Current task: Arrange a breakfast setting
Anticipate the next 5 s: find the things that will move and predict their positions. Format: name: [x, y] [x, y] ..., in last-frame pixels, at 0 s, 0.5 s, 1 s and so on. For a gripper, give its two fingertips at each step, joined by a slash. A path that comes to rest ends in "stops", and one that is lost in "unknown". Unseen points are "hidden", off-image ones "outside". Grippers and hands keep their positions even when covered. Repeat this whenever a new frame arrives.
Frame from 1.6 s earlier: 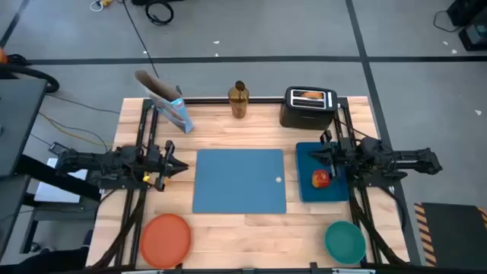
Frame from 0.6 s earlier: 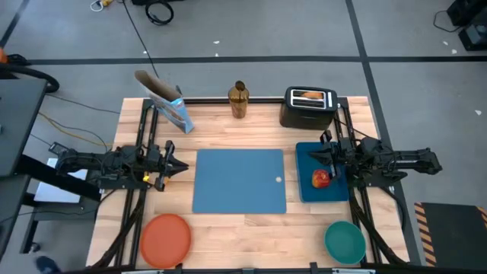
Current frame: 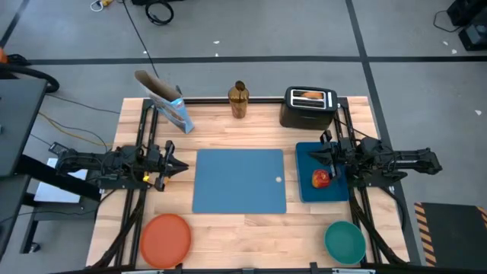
robot's left gripper: [189, 166]/[188, 168] [189, 166]/[188, 168] [189, 166]/[188, 168] [187, 164]/[187, 166] [194, 172]/[194, 172] [179, 186]/[179, 186] [154, 176]/[158, 182] [152, 174]/[159, 181] [158, 178]/[164, 184] [162, 181]/[165, 184] [161, 182]/[161, 183]

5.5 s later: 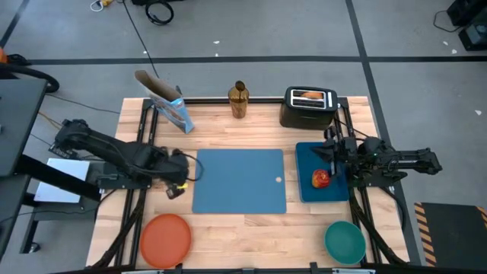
robot's left gripper: [179, 176]/[179, 177] [210, 177]/[210, 178] [214, 182]/[214, 183] [213, 185]/[213, 185] [214, 183]/[213, 187] [208, 182]/[206, 189] [204, 182]/[203, 191] [194, 179]/[195, 186] [206, 176]/[208, 191] [206, 172]/[208, 185] [207, 166]/[210, 180]
robot's right gripper: [310, 146]/[309, 145] [315, 140]/[315, 139] [286, 151]/[286, 150] [257, 171]/[257, 170] [247, 181]/[248, 172] [230, 189]/[232, 169] [226, 185]/[227, 166] [224, 187]/[225, 168] [223, 186]/[224, 167] [219, 185]/[219, 165] [217, 185]/[218, 166]

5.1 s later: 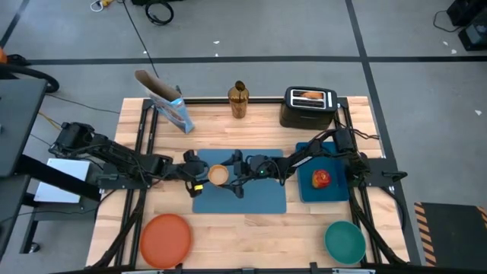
orange cup: [218, 175] [221, 174] [232, 168] [248, 158] [266, 150] [266, 152] stops
robot's right gripper: [218, 186]/[218, 166] [218, 184]/[218, 165] [218, 182]/[220, 165] [248, 158]/[256, 143] [259, 153]/[269, 141] [257, 155]/[269, 141] [259, 159]/[270, 144] [267, 164]/[275, 149] [280, 169]/[288, 153] [304, 212]/[319, 199] [314, 245]/[331, 237]

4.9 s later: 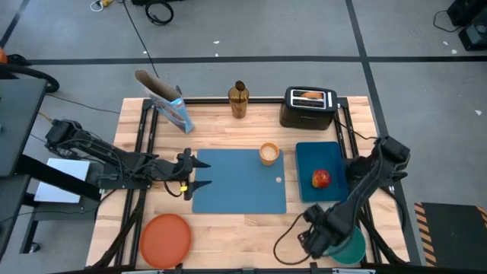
green bowl: [345, 242] [343, 245] [331, 242] [283, 214] [246, 176] [237, 173] stops
robot's left gripper: [211, 167]/[212, 182] [211, 172]/[211, 187] [211, 171]/[211, 187] [211, 171]/[211, 186] [210, 189]/[205, 204] [202, 208]/[192, 221] [202, 205]/[194, 219] [205, 199]/[199, 213] [200, 205]/[195, 220] [184, 241]/[187, 256] [180, 254]/[188, 268]
robot's right gripper: [314, 241]/[331, 233] [320, 254]/[329, 250] [321, 261]/[322, 261] [271, 233]/[271, 233] [248, 198]/[248, 198] [250, 187]/[250, 186] [252, 185]/[252, 184] [252, 186]/[248, 182] [254, 186]/[249, 176] [254, 174]/[251, 163] [256, 184]/[254, 173]

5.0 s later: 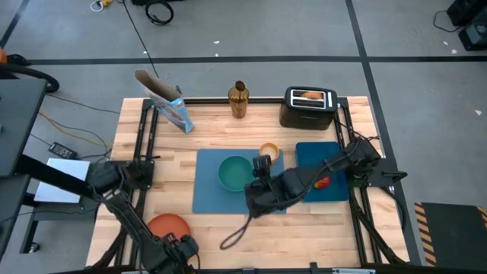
orange-red plate: [165, 241] [166, 237] [177, 224] [196, 205] [200, 199] [203, 194] stops
red apple: [321, 179] [321, 179] [321, 179] [321, 179] [321, 179] [321, 179] [321, 179] hidden hidden hidden [312, 172]
robot's left gripper: [180, 254]/[188, 268] [180, 254]/[183, 260] [178, 237]/[179, 238] [198, 224]/[198, 225] [202, 219]/[202, 222] [203, 216]/[203, 222] [225, 214]/[224, 222] [235, 207]/[234, 215] [233, 212]/[231, 220] [229, 214]/[227, 221] [216, 210]/[213, 217]
robot's right gripper: [256, 184]/[254, 173] [264, 197]/[262, 186] [275, 192]/[274, 181] [285, 203]/[284, 191] [288, 209]/[287, 198] [280, 209]/[278, 197] [293, 186]/[295, 174] [324, 176]/[330, 169] [322, 177]/[325, 173] [322, 176]/[323, 176] [320, 163]/[320, 163]

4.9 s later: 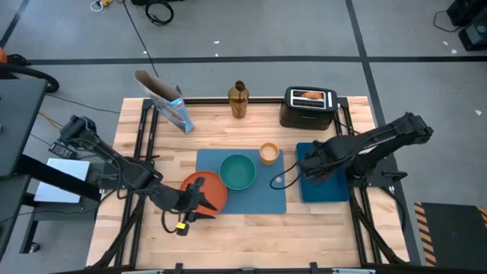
red apple: [318, 174] [285, 168] [231, 160] [212, 153] stops
robot's left gripper: [217, 211]/[215, 218] [212, 202]/[210, 209] [189, 180]/[187, 187] [179, 162]/[177, 169] [180, 158]/[179, 165] [180, 158]/[179, 165] [180, 159]/[179, 166] [180, 159]/[179, 166] [180, 159]/[179, 166] [181, 160]/[181, 168] [182, 163]/[181, 170]
robot's right gripper: [324, 166]/[324, 165] [291, 162]/[291, 161] [233, 153]/[233, 152] [212, 149]/[212, 148] [207, 147]/[207, 146] [208, 149]/[207, 148] [209, 151]/[209, 148] [206, 151]/[206, 146] [206, 150]/[206, 143] [215, 119]/[218, 112] [239, 90]/[244, 79]

